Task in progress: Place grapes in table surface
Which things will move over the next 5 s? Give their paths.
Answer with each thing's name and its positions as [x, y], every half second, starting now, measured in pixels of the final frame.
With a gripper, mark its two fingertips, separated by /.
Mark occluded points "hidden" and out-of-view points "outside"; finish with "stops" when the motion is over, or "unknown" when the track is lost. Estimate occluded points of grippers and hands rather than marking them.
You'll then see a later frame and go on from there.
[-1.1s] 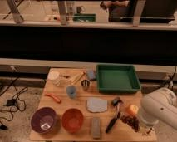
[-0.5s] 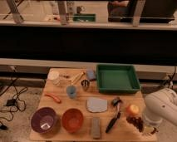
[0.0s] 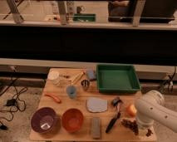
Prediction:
robot's right gripper: [140, 129]/[140, 128] [138, 130]/[138, 129] [138, 129]/[138, 127] [139, 133]/[138, 125] [141, 139]/[137, 120] [142, 140]/[138, 120] stops

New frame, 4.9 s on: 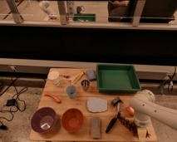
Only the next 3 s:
robot's right gripper: [143, 140]/[139, 120] [143, 140]/[139, 120] [143, 140]/[139, 120] [143, 140]/[139, 120] [144, 140]/[140, 118] outside/[139, 119] outside/[139, 118]

